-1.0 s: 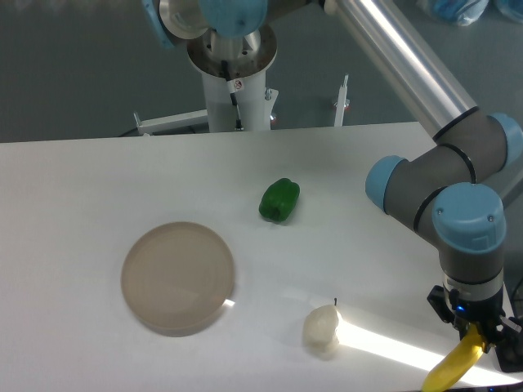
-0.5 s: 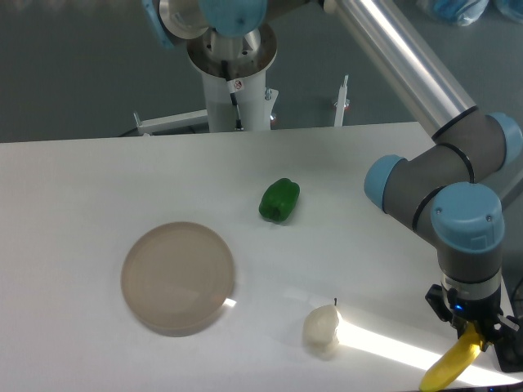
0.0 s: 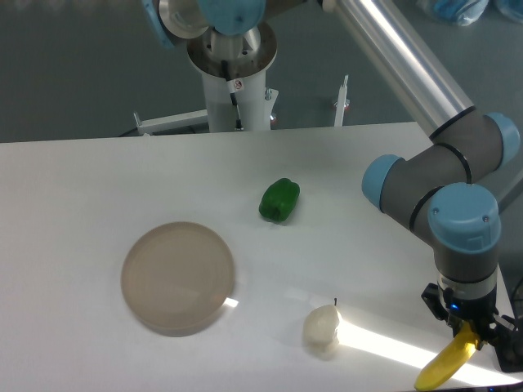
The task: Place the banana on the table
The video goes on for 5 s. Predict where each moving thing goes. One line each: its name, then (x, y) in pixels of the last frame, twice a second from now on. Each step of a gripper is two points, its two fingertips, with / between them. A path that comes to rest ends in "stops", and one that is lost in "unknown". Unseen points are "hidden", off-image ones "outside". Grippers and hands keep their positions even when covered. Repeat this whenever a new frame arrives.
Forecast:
yellow banana: (456, 347) (440, 317) (419, 261) (398, 238) (373, 243) (349, 248) (340, 251) stops
gripper: (481, 344)/(461, 334) (466, 319)/(448, 309) (438, 259)/(422, 249) (418, 240)/(403, 231) (386, 242)/(372, 235) (363, 247)/(348, 242) (356, 250)/(342, 244) (354, 251)/(340, 245) (363, 254)/(334, 242) (380, 258)/(339, 243) (399, 285)/(353, 269)

